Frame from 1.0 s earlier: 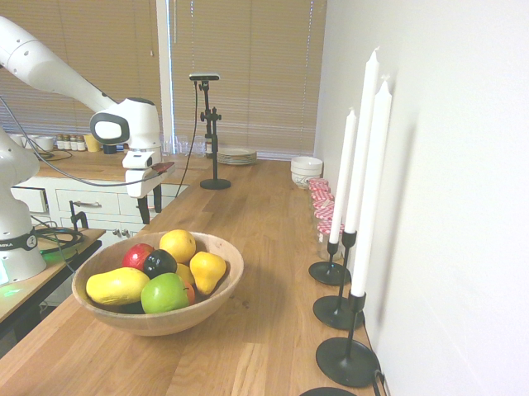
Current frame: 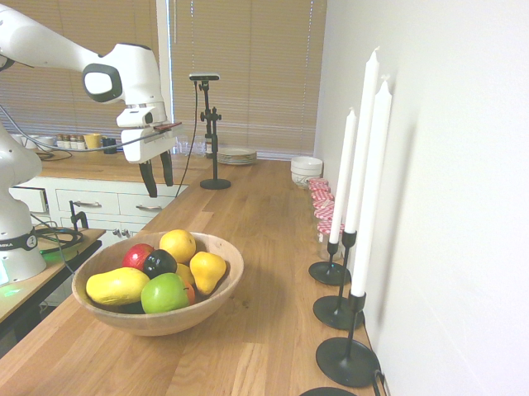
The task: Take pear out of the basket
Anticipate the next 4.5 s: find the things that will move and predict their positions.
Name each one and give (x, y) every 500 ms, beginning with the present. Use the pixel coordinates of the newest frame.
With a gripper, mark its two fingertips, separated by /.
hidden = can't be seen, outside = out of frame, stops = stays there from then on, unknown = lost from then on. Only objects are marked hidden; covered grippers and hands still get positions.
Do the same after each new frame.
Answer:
round yellow fruit: (178, 247) (178, 247) (179, 247) (180, 247) (181, 246) (188, 228) (208, 194) (233, 178) (231, 214) (225, 219)
robot gripper: (154, 196)/(169, 185) (154, 213)/(174, 199) (161, 233)/(182, 215) (170, 252)/(191, 233) (170, 261)/(191, 242) (180, 241)/(197, 223) (204, 205)/(214, 189) (231, 185)/(235, 173) (229, 222)/(234, 210) (222, 227)/(228, 214)

